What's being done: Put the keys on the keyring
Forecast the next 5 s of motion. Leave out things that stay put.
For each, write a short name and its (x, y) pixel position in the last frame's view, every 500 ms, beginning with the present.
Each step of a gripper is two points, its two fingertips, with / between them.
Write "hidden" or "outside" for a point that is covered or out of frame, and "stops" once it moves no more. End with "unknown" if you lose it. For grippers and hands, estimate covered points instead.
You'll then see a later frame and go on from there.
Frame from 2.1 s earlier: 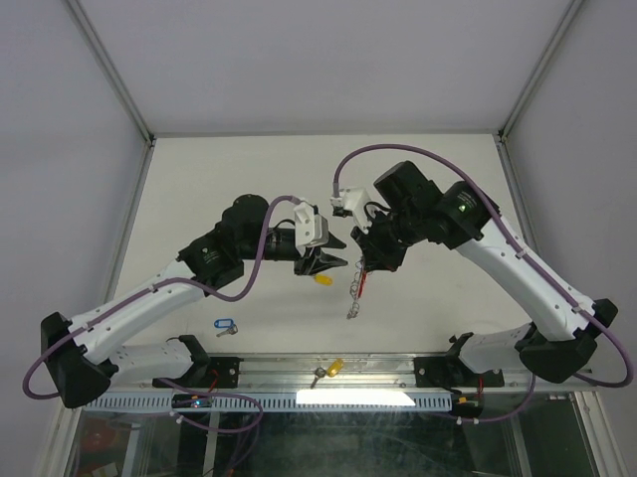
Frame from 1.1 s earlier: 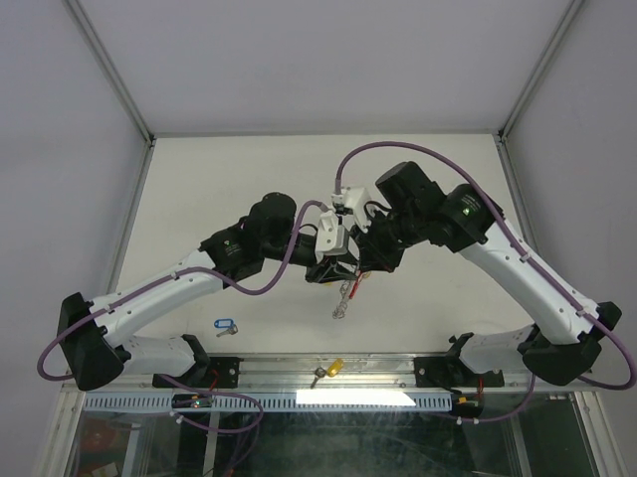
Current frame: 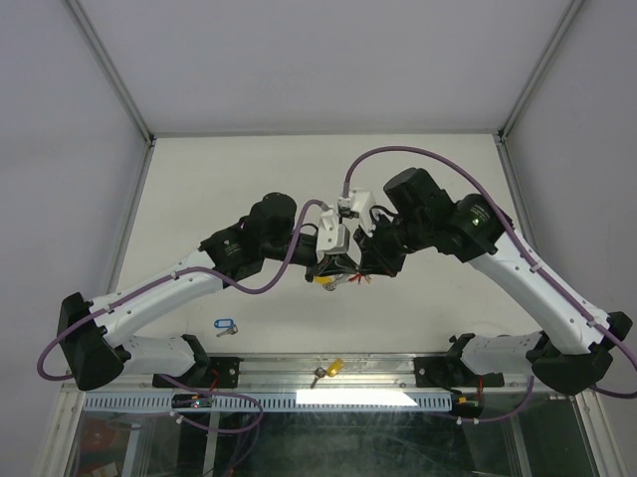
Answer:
large keyring with red handle and keys: (350, 277) (352, 283) (350, 285) (355, 280) (336, 300) stops
robot's left gripper: (358, 270)/(358, 272) (359, 264)/(358, 274) (358, 268)/(358, 270) (359, 265)/(359, 266) (353, 252)/(353, 253) (327, 228)/(332, 235) (310, 234)/(319, 239) (305, 252)/(314, 256) (311, 276)/(322, 282) (315, 279)/(324, 285) (317, 282)/(325, 287)
robot's right gripper: (361, 270)/(361, 270) (363, 270)/(363, 270) (363, 271)/(363, 271) (363, 269)/(364, 267) (372, 240)/(377, 234) (366, 259)/(375, 253) (352, 278)/(366, 272) (355, 282)/(370, 278) (360, 289)/(375, 286) stops

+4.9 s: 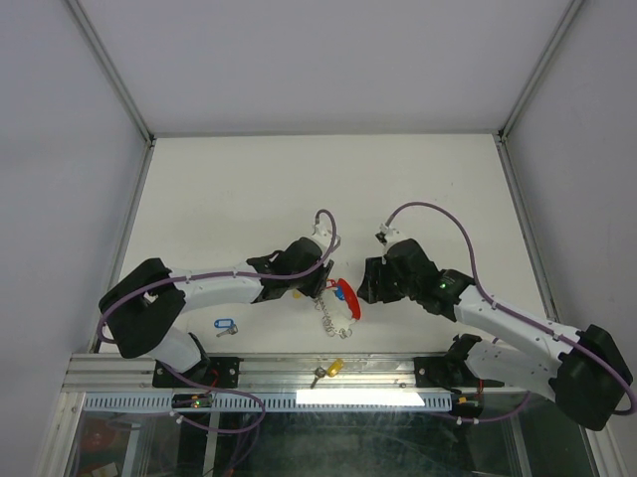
large keyring with red handle and keys: (333, 302) (333, 302) (334, 300) (336, 298) (337, 296) (336, 293) (336, 290) (336, 287) stops
robot's left gripper: (318, 282)/(325, 286) (320, 285)/(321, 286) (322, 278)/(323, 279) (326, 273)/(327, 273) (335, 269)/(336, 270) (336, 266)/(337, 267) (337, 261)/(338, 262) (338, 258)/(339, 259) (339, 257)/(340, 258) (338, 258)/(339, 259) (335, 253)/(340, 259)
robot's right gripper: (358, 293)/(373, 290) (358, 294)/(372, 291) (358, 291)/(372, 289) (362, 283)/(375, 280) (357, 277)/(367, 269) (354, 276)/(363, 262) (342, 283)/(347, 268) (339, 272)/(345, 260) (337, 268)/(341, 260) (338, 261)/(338, 260) (350, 257)/(350, 257)

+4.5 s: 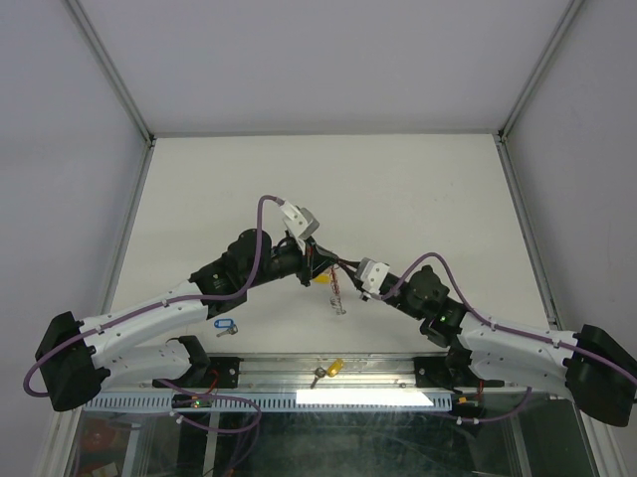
robot's left gripper: (338, 258)/(339, 259) (335, 253)/(340, 259) (330, 245)/(336, 257) (336, 256)/(339, 271) (329, 262)/(332, 280) (331, 256)/(334, 278) (337, 257)/(339, 277) (339, 263)/(340, 279) (342, 270)/(342, 276) (341, 271)/(342, 273) (338, 266)/(338, 268)
robot's right gripper: (337, 261)/(338, 260) (349, 257)/(349, 257) (357, 245)/(357, 245) (354, 248)/(354, 248) (347, 246)/(347, 246) (343, 248)/(343, 248) (341, 254)/(341, 254) (341, 254)/(341, 254) (341, 254)/(341, 254) (342, 254)/(342, 254) (352, 252)/(352, 252)

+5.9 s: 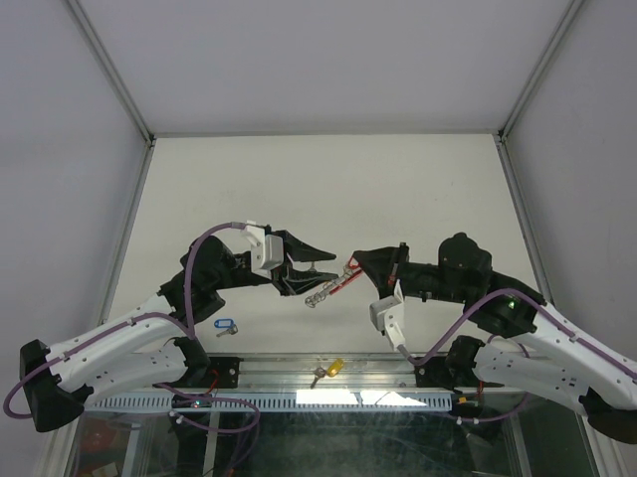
large keyring with red handle and keys: (337, 282) (347, 288) (344, 289) (341, 286) (338, 283) (337, 280) (343, 279) (350, 278) (349, 280) (346, 283) (345, 285)
robot's left gripper: (337, 257)/(339, 274) (341, 262)/(342, 288) (347, 270)/(346, 285) (348, 278)/(348, 281) (347, 276)/(347, 277) (345, 266)/(345, 268) (345, 264)/(345, 266) (345, 262)/(346, 270) (347, 263)/(348, 276) (346, 266)/(347, 279) (348, 272)/(348, 283)

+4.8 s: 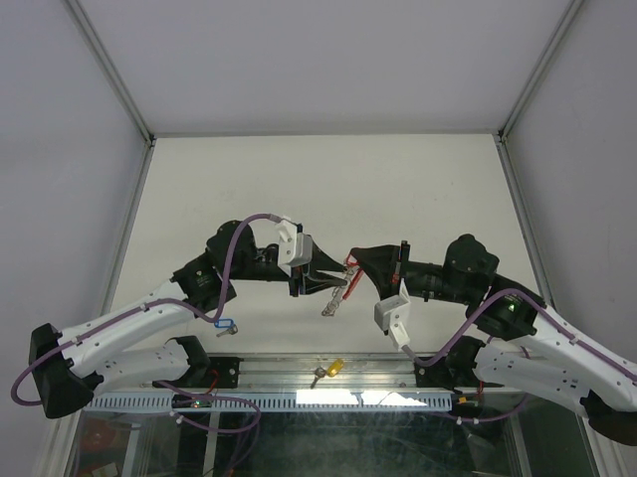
robot's left gripper: (348, 270)/(348, 281) (348, 276)/(347, 289) (349, 278)/(349, 286) (350, 279)/(349, 284) (351, 279)/(351, 280) (350, 268)/(350, 270) (350, 265)/(350, 267) (350, 265)/(350, 267) (349, 264)/(349, 270) (349, 263)/(349, 265) (348, 259)/(348, 260)
robot's right gripper: (350, 253)/(350, 253) (350, 253)/(350, 253) (349, 255)/(349, 255) (347, 257)/(347, 257) (346, 258)/(346, 258) (352, 253)/(352, 253) (362, 250)/(362, 250) (356, 247)/(356, 247) (346, 245)/(346, 245) (350, 245)/(350, 245) (363, 247)/(363, 247)

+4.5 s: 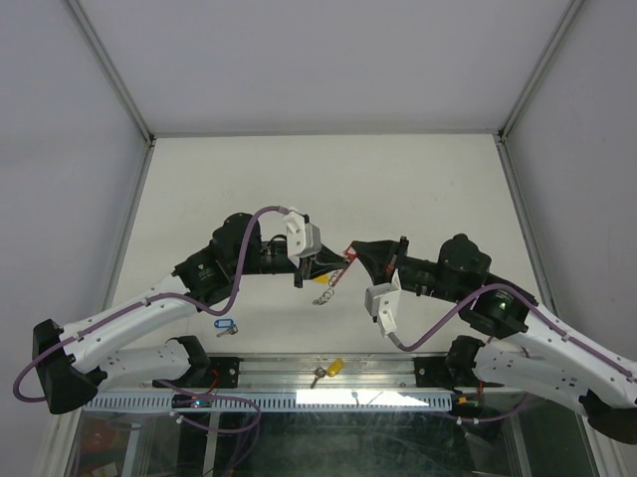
large keyring with red handle and keys: (336, 275) (346, 276) (356, 276) (359, 275) (357, 274) (355, 274) (356, 275) (355, 276) (353, 279) (351, 283) (350, 285)
robot's left gripper: (348, 263)/(349, 265) (348, 259)/(348, 260) (347, 256)/(348, 263) (340, 256)/(343, 273) (333, 285)/(333, 287) (325, 281)/(325, 282) (326, 272)/(326, 273) (326, 270)/(326, 272) (325, 248)/(329, 270) (336, 255)/(338, 270) (344, 266)/(344, 282)

